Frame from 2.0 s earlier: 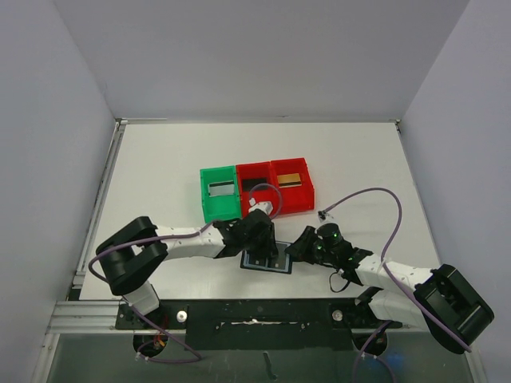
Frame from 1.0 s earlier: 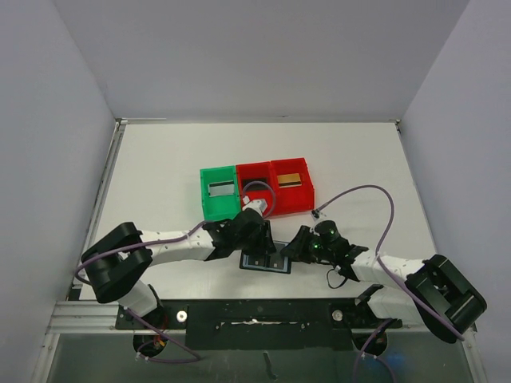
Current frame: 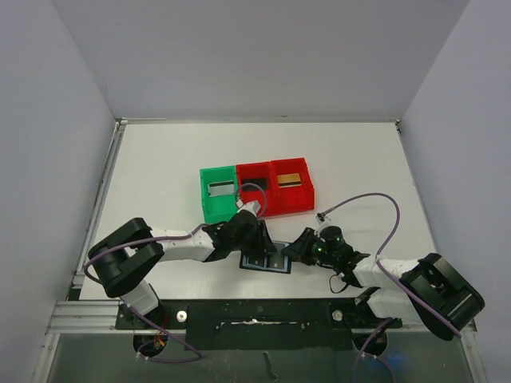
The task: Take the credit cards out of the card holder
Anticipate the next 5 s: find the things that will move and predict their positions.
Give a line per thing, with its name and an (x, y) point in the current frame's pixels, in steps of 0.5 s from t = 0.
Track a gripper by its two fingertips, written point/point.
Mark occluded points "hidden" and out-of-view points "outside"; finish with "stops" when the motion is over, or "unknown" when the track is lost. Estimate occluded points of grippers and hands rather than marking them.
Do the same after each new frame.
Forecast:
black credit card: (277, 257) (277, 256) (275, 256) (274, 256) (272, 255) (272, 255) (271, 255) (268, 254) (268, 254) (268, 253) (261, 238)
robot's left gripper: (268, 252)/(275, 251) (269, 255)/(271, 254) (270, 255)/(270, 255) (268, 255)/(268, 255) (267, 255)/(267, 255) (266, 254)/(267, 254) (269, 254)/(269, 254) (265, 252)/(265, 252) (265, 253)/(265, 253) (266, 256)/(266, 256) (259, 240)/(259, 240)
robot's right gripper: (282, 252)/(284, 253) (282, 253)/(284, 254) (282, 252)/(283, 253) (282, 253)/(283, 253) (281, 248)/(285, 249) (276, 251)/(279, 252) (277, 250)/(280, 252) (278, 250)/(280, 251) (271, 248)/(274, 249) (274, 252)/(276, 253) (270, 234)/(279, 237)

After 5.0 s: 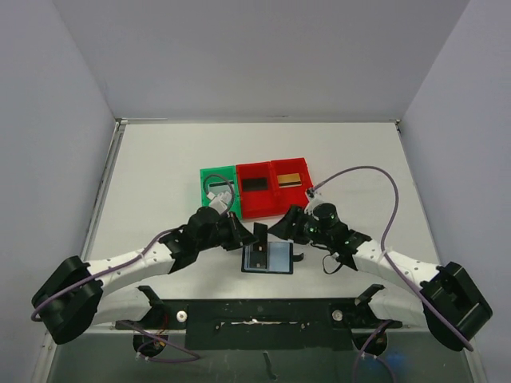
black credit card: (260, 237) (239, 187) (229, 174) (230, 193) (233, 203) (234, 200) (234, 200) (234, 200) (236, 198) (240, 194) (260, 182)
robot's left gripper: (258, 239)/(258, 239) (237, 196)/(237, 196) (223, 190)/(223, 190) (226, 199)/(226, 199) (229, 206)/(229, 206) (230, 204)/(230, 204) (230, 204)/(230, 204) (230, 203)/(230, 203) (230, 203)/(230, 203) (230, 202)/(231, 205) (210, 195)/(220, 193)
robot's right gripper: (270, 230)/(279, 233) (278, 175)/(299, 176) (282, 175)/(295, 176) (254, 199)/(261, 194) (245, 196)/(250, 189) (243, 202)/(244, 199) (241, 202)/(241, 200) (240, 203)/(240, 203) (239, 203)/(239, 203) (240, 201)/(240, 201) (267, 185)/(267, 185)

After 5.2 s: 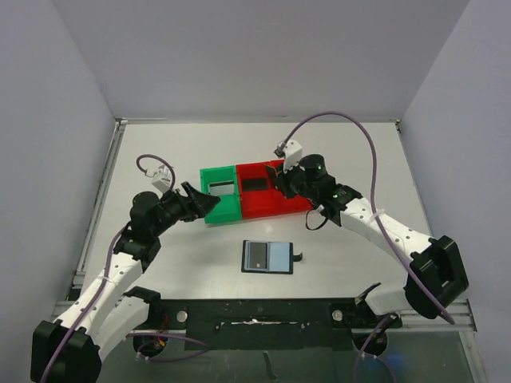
black credit card: (272, 176) hidden hidden hidden hidden hidden hidden hidden (257, 184) stops
robot's left gripper: (207, 200)/(219, 198) (200, 200)/(213, 197) (189, 200)/(204, 195) (184, 203)/(200, 196) (178, 202)/(195, 194) (177, 202)/(195, 195) (178, 202)/(196, 195) (179, 202)/(197, 196) (183, 203)/(200, 197) (198, 204)/(213, 199) (216, 226)/(230, 223)
robot's right gripper: (274, 182)/(274, 182) (261, 189)/(261, 189) (259, 185)/(259, 185) (261, 181)/(261, 181) (260, 180)/(260, 179) (260, 176)/(260, 175) (260, 183)/(261, 181) (260, 189)/(261, 182) (258, 170)/(266, 159) (274, 191)/(288, 191) (256, 235)/(268, 237)

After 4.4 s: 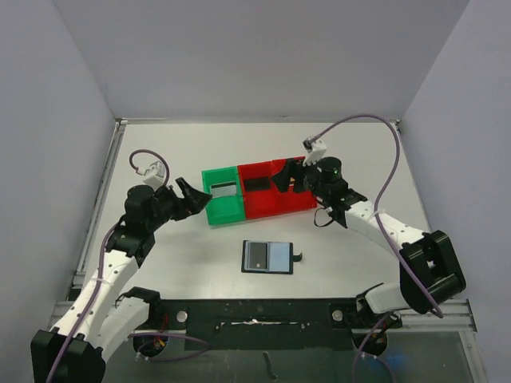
robot's left gripper: (194, 201)/(210, 196) (216, 222)/(230, 220) (221, 241)/(233, 234) (236, 249)/(246, 245) (241, 250)/(250, 246) (247, 253)/(255, 251) (248, 259)/(252, 259) (249, 258)/(251, 258) (249, 259)/(250, 259) (248, 258)/(248, 258) (247, 249)/(255, 249)
robot's right gripper: (271, 177)/(287, 175) (252, 228)/(264, 229) (266, 239)/(276, 245) (264, 242)/(270, 246) (265, 251)/(269, 254) (265, 253)/(268, 255) (265, 254)/(267, 256) (265, 256)/(266, 257) (268, 256)/(268, 256) (271, 256)/(271, 256) (271, 254)/(273, 256)

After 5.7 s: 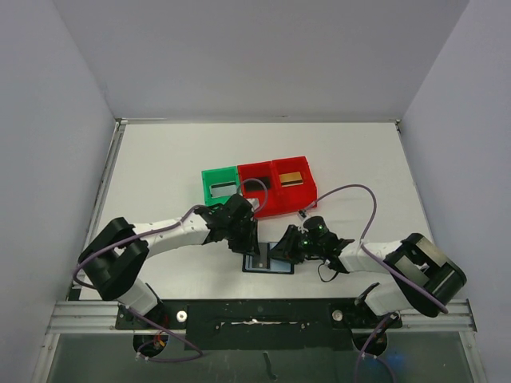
black credit card: (260, 255) (260, 255) (261, 255) (267, 255) (266, 255) (264, 256) (264, 256) (267, 258) (269, 258) (269, 258) (273, 250)

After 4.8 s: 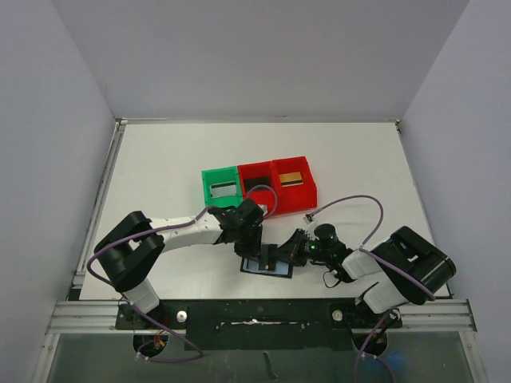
black credit card: (268, 257) (279, 244) (287, 230) (279, 204) (269, 181) (262, 182) (257, 183) hidden hidden hidden hidden
robot's left gripper: (260, 260)/(261, 260) (255, 254)/(259, 254) (213, 220)/(229, 217) (167, 211)/(193, 206) (153, 208)/(178, 201) stops
robot's right gripper: (271, 255)/(271, 255) (281, 242)/(281, 242) (288, 229)/(288, 229) (290, 201)/(290, 201) (270, 181)/(270, 181) (262, 179)/(262, 179) (258, 177)/(258, 177) (256, 183)/(256, 183) (256, 180)/(256, 179) (256, 182)/(256, 178) (256, 181)/(256, 172)

